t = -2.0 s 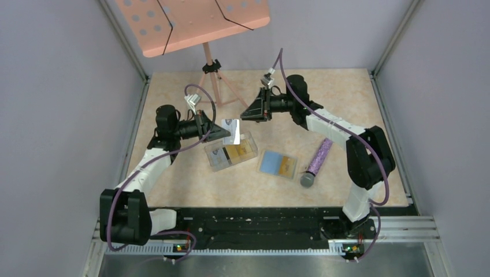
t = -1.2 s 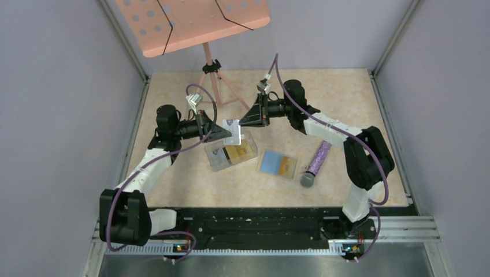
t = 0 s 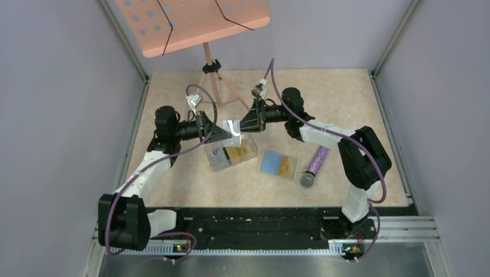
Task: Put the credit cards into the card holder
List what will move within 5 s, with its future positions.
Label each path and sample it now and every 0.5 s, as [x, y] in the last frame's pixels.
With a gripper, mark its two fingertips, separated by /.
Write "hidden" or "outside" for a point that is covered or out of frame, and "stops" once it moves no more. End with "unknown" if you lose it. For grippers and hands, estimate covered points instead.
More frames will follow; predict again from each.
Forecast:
silver credit card: [234, 133] [234, 133] [246, 132] [262, 139] [280, 148] [282, 154] [285, 163] stops
silver credit card: [230, 133] [231, 133] [231, 136] [234, 143] [237, 153] [240, 148] hidden [233, 144] [231, 144] [231, 145] hidden
robot's left gripper: [231, 134]/[231, 134] [232, 134]/[232, 134] [231, 137]/[231, 137] [228, 146]/[228, 146] [233, 151]/[237, 150] [224, 151]/[230, 150] [254, 162]/[254, 162] [255, 154]/[255, 154] [256, 159]/[256, 159] [255, 162]/[255, 162] [254, 165]/[254, 165]
robot's right gripper: [234, 128]/[235, 130] [235, 129]/[235, 129] [245, 128]/[245, 128] [270, 130]/[270, 130] [282, 144]/[282, 144] [285, 150]/[285, 150] [288, 157]/[288, 157] [288, 157]/[288, 157] [287, 159]/[287, 159] stops

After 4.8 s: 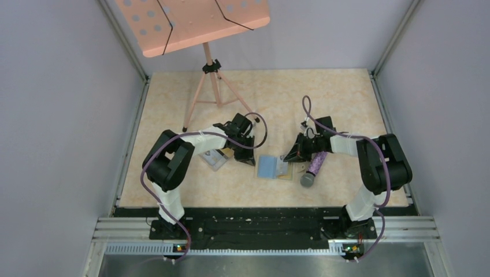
robot's right gripper: [284, 160]/[284, 160] [286, 159]/[286, 159] [284, 160]/[284, 160] [281, 160]/[281, 160] [280, 163]/[280, 163] [277, 164]/[277, 164] [276, 164]/[276, 164] [271, 165]/[273, 166] [268, 161]/[279, 164] [274, 162]/[288, 163] [275, 165]/[281, 166]

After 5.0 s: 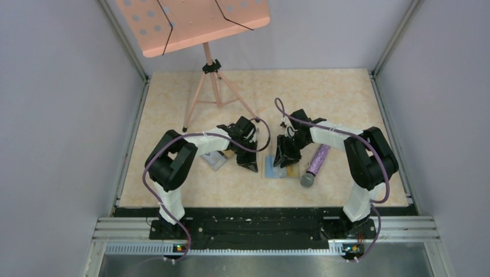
silver credit card: [279, 168] [277, 168] [277, 168] [268, 168] [264, 168] [264, 168] [263, 168] [264, 168] [260, 167] [259, 167] hidden
card holder with blue sleeves: [282, 167] [279, 168] [279, 168] [274, 168] [272, 168] [271, 168] [271, 168] [271, 168] [266, 168] [262, 168] [261, 169]
robot's left gripper: [257, 171]/[257, 171] [257, 171]/[257, 171] [258, 171]/[258, 171] [255, 172]/[255, 172] [247, 168]/[252, 169] [256, 168]/[262, 167] [254, 168]/[260, 167] [258, 168]/[260, 168] [257, 166]/[257, 166] [257, 163]/[261, 163] [265, 165]/[269, 164]
robot's right gripper: [274, 166]/[280, 167] [272, 164]/[280, 165] [278, 168]/[285, 168] [272, 171]/[274, 171] [265, 170]/[270, 170] [267, 166]/[268, 166] [269, 169]/[269, 169] [269, 170]/[269, 170] [268, 163]/[268, 163] [274, 157]/[274, 157] [278, 154]/[278, 154]

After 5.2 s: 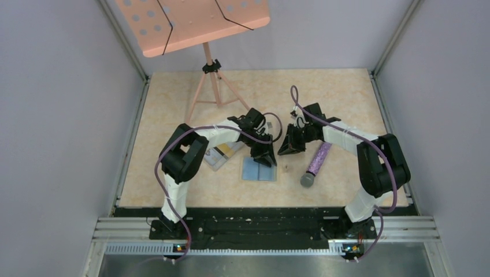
silver credit card: [233, 145] [233, 145] [233, 145] [231, 147] [226, 154] [222, 159] [222, 158] [221, 158] [223, 157] [224, 154] [228, 155]
clear plastic card tray: [222, 151] [222, 151] [222, 151] [219, 153] [214, 158] [210, 162] [210, 162] [210, 162] [209, 160] stops
robot's left gripper: [272, 166]/[276, 165] [275, 158]/[280, 157] [246, 144]/[250, 141] [226, 150]/[232, 147] [218, 155]/[225, 153] [216, 159]/[223, 157] [212, 164]/[218, 160] [212, 164]/[218, 160] [215, 159]/[219, 155] [217, 161]/[222, 159] [222, 160]/[222, 160]
robot's right gripper: [279, 153]/[280, 153] [273, 139]/[280, 142] [247, 125]/[255, 127] [239, 140]/[245, 141] [231, 158]/[237, 159] [231, 154]/[237, 154] [230, 143]/[230, 143] [228, 157]/[228, 157] [234, 145]/[235, 145] [236, 147]/[237, 147] [234, 154]/[234, 154]

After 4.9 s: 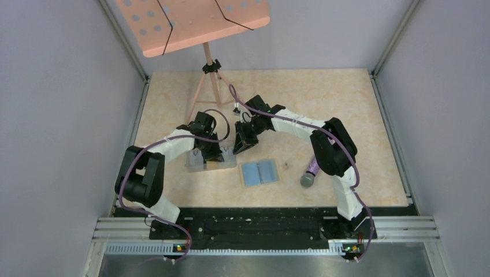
robot's left gripper: [222, 160]/[223, 160] [222, 163]/[224, 163] [222, 161]/[222, 161] [221, 159]/[226, 159] [223, 162]/[223, 162] [223, 161]/[223, 161] [223, 159]/[223, 159] [225, 158]/[225, 158] [232, 154]/[233, 153] [230, 155]/[232, 155] [223, 161]/[228, 161]

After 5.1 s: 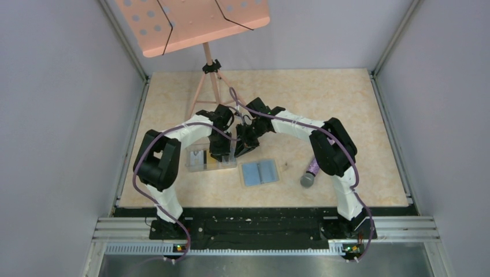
silver credit card: [231, 152] [231, 152] [233, 152] [234, 150] [235, 150] [237, 148] [243, 143] [257, 137] [261, 137] [268, 143] [272, 151]
robot's left gripper: [222, 161]/[227, 161] [222, 162]/[224, 163] [225, 162]/[225, 162] [231, 159]/[233, 159] [234, 160]/[234, 160] [231, 150]/[231, 150] [245, 151]/[245, 151] [255, 144]/[255, 144] [254, 144]/[257, 143] [252, 145]/[256, 144] [241, 155]/[242, 155]
robot's right gripper: [235, 157]/[235, 157] [235, 157]/[236, 157] [236, 158]/[237, 158] [236, 158]/[237, 158] [236, 158]/[237, 158] [235, 151]/[243, 151] [256, 137]/[263, 142] [258, 136]/[259, 138] [259, 136]/[259, 136] [268, 143]/[268, 143] [274, 151]/[274, 151]

